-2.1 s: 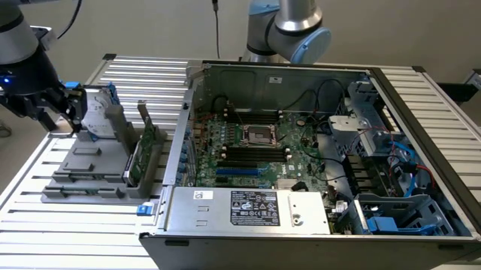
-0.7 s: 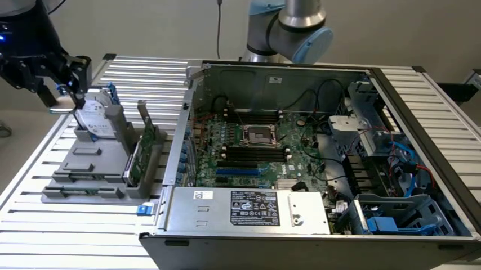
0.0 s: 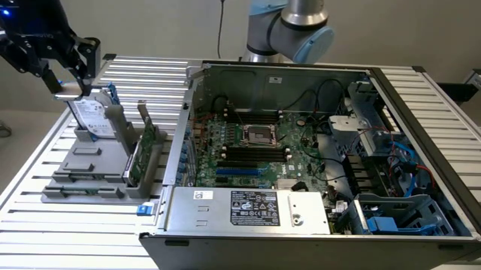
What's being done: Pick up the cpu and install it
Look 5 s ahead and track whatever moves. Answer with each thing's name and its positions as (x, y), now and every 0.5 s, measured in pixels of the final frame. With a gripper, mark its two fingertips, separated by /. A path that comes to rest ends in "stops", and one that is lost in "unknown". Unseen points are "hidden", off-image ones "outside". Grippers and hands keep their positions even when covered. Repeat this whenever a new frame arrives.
square silver CPU chip: (70, 92) (79, 87) (90, 84) (103, 84) (117, 84) (130, 84) (143, 84) (157, 83) (172, 82) (186, 81) (200, 81)
gripper: (87, 94)/(59, 92) (97, 89)/(69, 86) (108, 86)/(79, 83) (120, 86)/(92, 83) (133, 86)/(105, 83) (146, 86)/(118, 83) (159, 87)/(131, 84) (173, 87)/(145, 84) (186, 86)/(159, 84) (200, 85)/(174, 83) (213, 85)/(188, 82)

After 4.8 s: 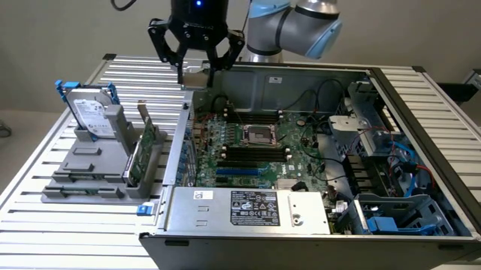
square silver CPU chip: (195, 81) (208, 81) (221, 82) (233, 82) (242, 85) (250, 87) (259, 90) (265, 92) (266, 94) stops
gripper: (208, 85)/(183, 82) (221, 85)/(197, 82) (234, 85)/(210, 82) (245, 85)/(222, 82) (256, 87)/(234, 84) (267, 89)/(246, 86) (275, 92)/(253, 90) (275, 95)/(254, 93) (276, 98)/(255, 95) stops

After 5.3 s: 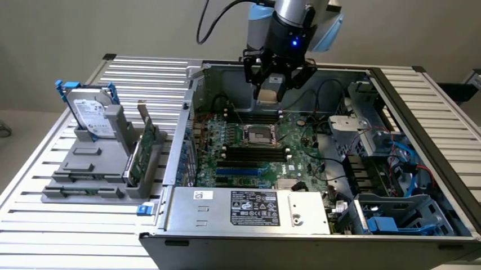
gripper: (277, 100)/(257, 97) (277, 100)/(257, 97) (277, 100)/(257, 97) (277, 100)/(257, 97) (278, 100)/(258, 96) (279, 101)/(259, 95) (279, 101)/(260, 94) (280, 101)/(261, 94) (281, 102)/(262, 93) stops

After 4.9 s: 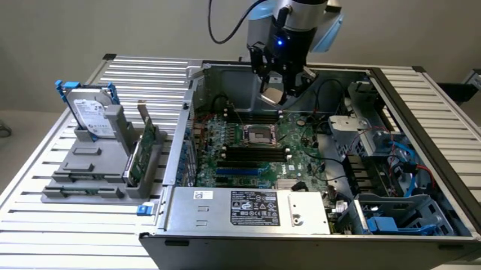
square silver CPU chip: (271, 96) (272, 97) (272, 97) (273, 98) (273, 99) (272, 101) (271, 103) stops
gripper: (282, 102)/(265, 92) (282, 103)/(266, 92) (283, 104)/(268, 92) (283, 105)/(269, 92) (283, 106)/(270, 93) (280, 109)/(269, 96) (279, 112)/(268, 98) (278, 113)/(268, 99) (277, 113)/(268, 99) stops

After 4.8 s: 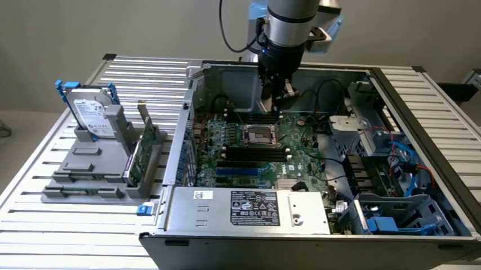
square silver CPU chip: (269, 105) (269, 106) (269, 107) (269, 110) (268, 112) (265, 115) (261, 118) (261, 121) (261, 123) (260, 126) (260, 128)
gripper: (274, 113)/(266, 99) (274, 114)/(267, 100) (274, 115)/(268, 100) (273, 117)/(269, 103) (272, 120)/(269, 106) (268, 124)/(266, 109) (261, 127)/(260, 112) (258, 130)/(258, 115) (258, 132)/(258, 117) stops

